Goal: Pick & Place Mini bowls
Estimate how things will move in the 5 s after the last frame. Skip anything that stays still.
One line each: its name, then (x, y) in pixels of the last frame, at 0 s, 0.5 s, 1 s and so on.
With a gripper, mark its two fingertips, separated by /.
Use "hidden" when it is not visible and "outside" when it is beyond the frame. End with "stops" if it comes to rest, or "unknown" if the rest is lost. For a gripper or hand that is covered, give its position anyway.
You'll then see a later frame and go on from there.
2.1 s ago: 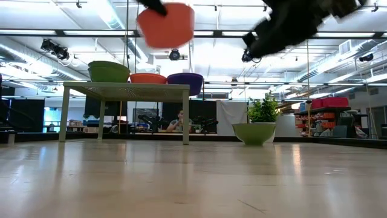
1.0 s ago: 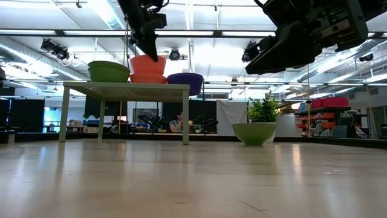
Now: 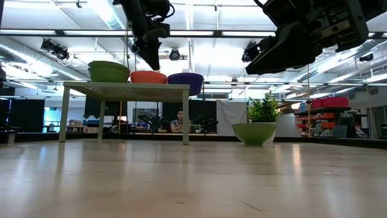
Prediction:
robot's left gripper: (155, 70)/(157, 70) (165, 56)/(166, 55) (170, 55)/(170, 55) (8, 21)/(3, 3) outside outside outside outside outside outside (173, 16)/(173, 16)
robot's right gripper: (255, 69)/(250, 71) (257, 72)/(252, 74) (259, 86)/(254, 87) (247, 67)/(243, 68) (232, 49)/(228, 49) (226, 50)/(224, 51) (231, 59)/(228, 60) (231, 59)/(228, 60) (230, 58)/(227, 60) (230, 57)/(227, 58) (246, 86)/(243, 87)

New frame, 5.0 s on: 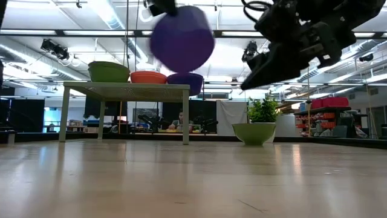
round purple bowl: (182, 39) (199, 40) (191, 52) (183, 64) (181, 73) (183, 78) stops
robot's left gripper: (173, 16)/(173, 16) (191, 36)/(191, 36) (177, 60)/(177, 60) (173, 66)/(172, 66) (173, 65)/(173, 66) (178, 59)/(177, 59) (176, 52)/(176, 51) (188, 54)/(188, 53) (150, 75)/(150, 75) (152, 71)/(152, 71) (161, 63)/(158, 56)
robot's right gripper: (246, 86)/(243, 87) (262, 92)/(258, 93) (268, 89)/(264, 91) (268, 89)/(264, 91) (268, 89)/(264, 91) (268, 89)/(264, 91) (270, 92)/(265, 94) (250, 104)/(249, 104) (255, 110)/(254, 109) (258, 129)/(255, 125) (257, 129)/(257, 129)

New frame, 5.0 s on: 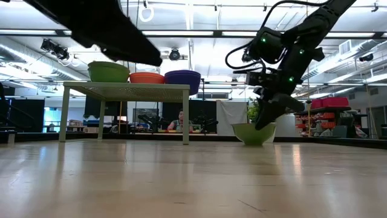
green ceramic bowl: (254, 134) (258, 119) (244, 75) (239, 74) (212, 67) (155, 22) (139, 30) (123, 38) (117, 45) (117, 51) (115, 56)
robot's left gripper: (161, 63)/(158, 56) (204, 44)/(193, 35) (225, 62)/(213, 57) (214, 58)/(211, 56) (198, 57)/(197, 56) (145, 4)/(145, 4) (125, 24)/(125, 24) (123, 34)/(124, 34) (128, 42)/(128, 42) (127, 45)/(128, 45) (126, 45)/(126, 45)
robot's right gripper: (257, 129)/(257, 129) (292, 100)/(291, 100) (290, 55)/(289, 55) (284, 46)/(282, 47) outside (335, 20)/(307, 29) (327, 25)/(304, 32) (328, 25)/(305, 32) (328, 26)/(305, 33) (329, 28)/(306, 35) (330, 29)/(306, 35)

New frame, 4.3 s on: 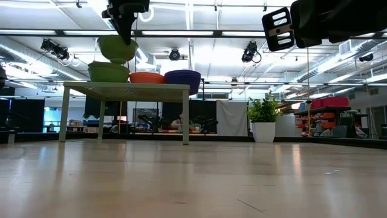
green ceramic bowl: (117, 49) (116, 54) (114, 59) (112, 63) (111, 66) (109, 68) stops
robot's left gripper: (127, 45)/(127, 45) (127, 45)/(127, 45) (117, 58)/(118, 58) (124, 60)/(125, 60) (121, 59)/(121, 59) (120, 66)/(120, 66) (119, 66)/(120, 66) (118, 63)/(121, 65) (115, 55)/(120, 57) (119, 43)/(119, 43) (124, 60)/(124, 60)

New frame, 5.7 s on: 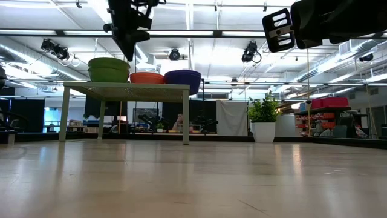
robot's left gripper: (130, 61)/(130, 61) (130, 65)/(130, 65) (118, 39)/(118, 39) (102, 46)/(102, 46) (104, 45)/(104, 45) (102, 51)/(102, 51) (106, 50)/(106, 50) (104, 49)/(104, 49) (107, 58)/(108, 58) stops
robot's right gripper: (330, 29)/(306, 36) (330, 29)/(307, 36) (332, 34)/(309, 41) (322, 35)/(300, 41) (318, 37)/(297, 43) stops

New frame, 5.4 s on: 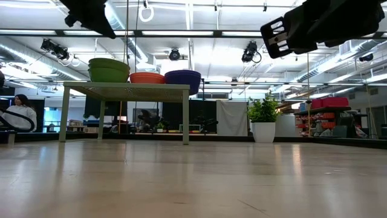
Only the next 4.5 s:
small purple bowl: hidden hidden hidden hidden hidden hidden hidden (181, 50) (184, 58) (188, 72)
robot's left gripper: (115, 37)/(115, 37) (130, 31)/(130, 30) (140, 37)/(140, 37) (146, 38)/(146, 38) (147, 39)/(147, 39) (147, 39)/(147, 39) (131, 17)/(131, 17) (120, 3)/(120, 3) (123, 8)/(123, 7) (122, 8)/(122, 8)
robot's right gripper: (311, 39)/(292, 45) outside outside outside outside outside (242, 43)/(242, 43) (197, 30)/(197, 30) (198, 59)/(198, 59) (200, 71)/(200, 72)

